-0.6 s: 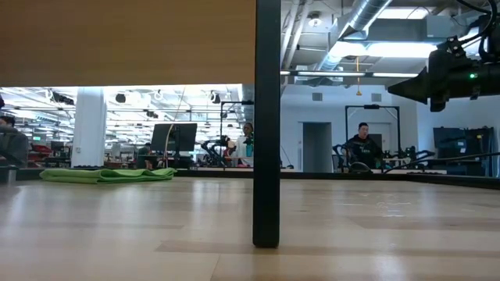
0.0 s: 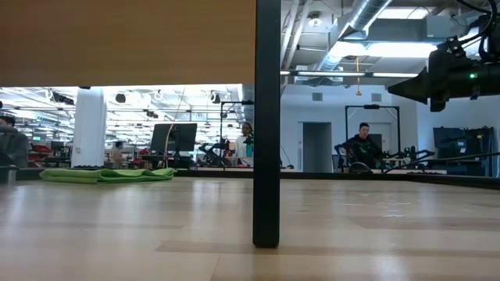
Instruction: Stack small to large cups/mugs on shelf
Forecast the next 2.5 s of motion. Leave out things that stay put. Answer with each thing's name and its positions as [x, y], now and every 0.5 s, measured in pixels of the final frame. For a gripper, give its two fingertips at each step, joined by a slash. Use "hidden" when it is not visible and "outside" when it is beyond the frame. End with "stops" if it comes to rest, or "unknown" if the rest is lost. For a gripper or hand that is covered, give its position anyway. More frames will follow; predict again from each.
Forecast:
robot's left gripper: [133, 62]/[136, 55] [131, 73]/[135, 68] [135, 79]/[138, 74] [131, 91]/[136, 87] stops

